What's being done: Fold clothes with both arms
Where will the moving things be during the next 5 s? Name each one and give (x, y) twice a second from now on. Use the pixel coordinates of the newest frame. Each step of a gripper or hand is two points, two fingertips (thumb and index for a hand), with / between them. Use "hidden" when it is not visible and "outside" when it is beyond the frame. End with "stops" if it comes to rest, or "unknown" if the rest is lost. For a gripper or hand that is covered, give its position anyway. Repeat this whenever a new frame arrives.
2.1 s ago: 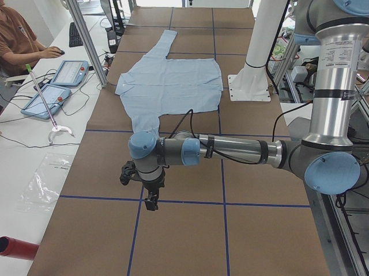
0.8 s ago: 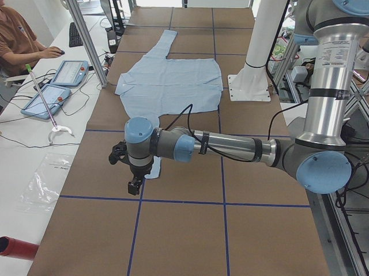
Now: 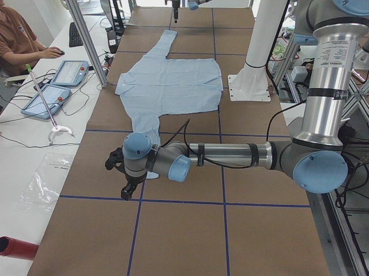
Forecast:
hand on the left: outside outside (37, 25)/(41, 29) (31, 21)/(33, 22) (23, 16)/(22, 14) (19, 13)/(17, 10) (19, 13)/(17, 10) (26, 16)/(25, 15) (35, 20)/(35, 21) (43, 24)/(45, 26) (45, 25)/(47, 28)
robot's right gripper: (176, 24)/(175, 20) (175, 32)/(174, 27) (175, 33)/(175, 30) (175, 33)/(174, 32) (172, 32)/(171, 31) (165, 28)/(165, 28) (158, 37)/(158, 37) (156, 52)/(156, 52) (155, 71)/(155, 71) (158, 90)/(158, 90) (167, 101)/(165, 96)

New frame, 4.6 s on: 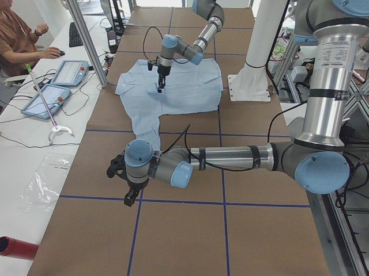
robot's left gripper: (132, 201)/(143, 183) (130, 199)/(140, 181) (132, 191)/(139, 173) (139, 184)/(145, 168) (142, 179)/(148, 165) (144, 179)/(149, 167) (145, 179)/(148, 171) (146, 178)/(149, 172) (147, 175)/(148, 173) (147, 169)/(147, 169) (144, 148)/(144, 148)
robot's right gripper: (160, 94)/(160, 93) (167, 101)/(165, 95) (162, 91)/(161, 84) (158, 73)/(157, 66) (157, 61)/(157, 55) (158, 58)/(157, 52) (158, 58)/(157, 51) (158, 57)/(157, 51) (158, 58)/(158, 51) (159, 57)/(158, 51) (159, 54)/(158, 48)

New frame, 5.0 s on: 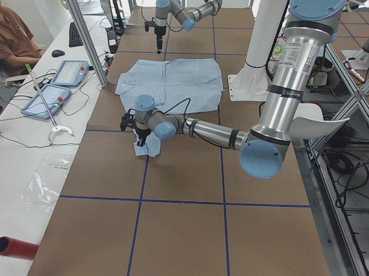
robot's left gripper: (143, 146)/(143, 145) (143, 106)/(143, 106) (147, 71)/(147, 71) (146, 58)/(146, 57) (151, 59)/(151, 59) (156, 63)/(156, 63) (158, 64)/(157, 58) (161, 70)/(159, 58) (169, 79)/(169, 67) (178, 83)/(178, 70) (181, 83)/(181, 70)
robot's right gripper: (159, 54)/(158, 48) (157, 43)/(156, 37) (157, 35)/(155, 28) (158, 33)/(156, 27) (157, 34)/(155, 27) (157, 33)/(155, 27) (157, 33)/(156, 27) (161, 36)/(160, 30) (178, 45)/(178, 40) (198, 56)/(197, 50) (208, 60)/(208, 54)

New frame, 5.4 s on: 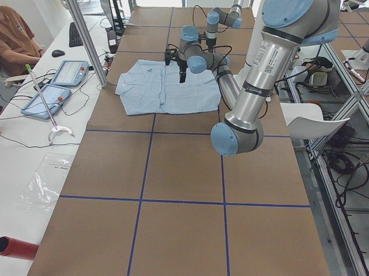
robot's left gripper: (181, 83)/(181, 70) (180, 82)/(180, 70) (180, 82)/(180, 70) (185, 87)/(185, 75) (209, 99)/(206, 88) (214, 109)/(211, 99) (214, 111)/(211, 103) (216, 111)/(213, 104) (216, 111)/(214, 106) (215, 107)/(215, 107) (215, 103)/(215, 103)

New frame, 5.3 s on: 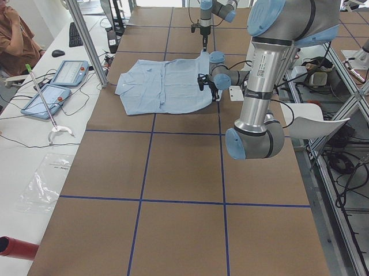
light blue shirt: (168, 86) (166, 86) (163, 86) (160, 86) (157, 86) (153, 86) (150, 87) stops
hand on the right: (8, 11)/(6, 7) (8, 10)/(6, 6) (17, 18)/(17, 17) (27, 27)/(29, 28) (36, 36)/(40, 39) outside outside outside outside outside outside
robot's left gripper: (214, 101)/(213, 101) (210, 100)/(210, 100) (209, 97)/(209, 97) (200, 93)/(200, 93) (178, 88)/(178, 88) (153, 97)/(153, 97) (143, 99)/(143, 98) (139, 97)/(139, 97) (138, 99)/(137, 96) (140, 101)/(138, 90) (142, 99)/(139, 87)
robot's right gripper: (205, 51)/(205, 51) (202, 49)/(202, 48) (197, 45)/(197, 45) (190, 44)/(190, 44) (175, 42)/(175, 42) (157, 40)/(157, 40) (148, 44)/(148, 44) (148, 46)/(148, 46) (147, 48)/(147, 48) (147, 50)/(151, 47) (160, 57)/(163, 53)

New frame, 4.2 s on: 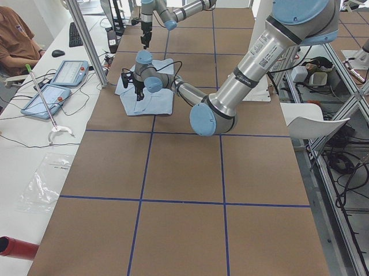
light blue shirt: (148, 88) (148, 88) (148, 88) (148, 88) (148, 88) (148, 87) (159, 79) (173, 72) (186, 69) (199, 66) (202, 65)
robot's left gripper: (138, 100)/(137, 95) (141, 100)/(139, 88) (142, 99)/(139, 87) (142, 99)/(139, 87) (143, 100)/(140, 88) (143, 99)/(141, 87) (144, 96)/(141, 84) (147, 92)/(144, 80) (153, 92)/(150, 79) (166, 90)/(164, 77) (184, 89)/(181, 78)
robot's right gripper: (146, 49)/(148, 48) (151, 52)/(155, 49) (163, 60)/(166, 55) (167, 62)/(169, 58) (169, 63)/(170, 60) (171, 60)/(171, 60) (183, 51)/(183, 51) (210, 41)/(210, 41) (237, 43)/(237, 43) (226, 48)/(224, 48) (205, 41)/(204, 40)

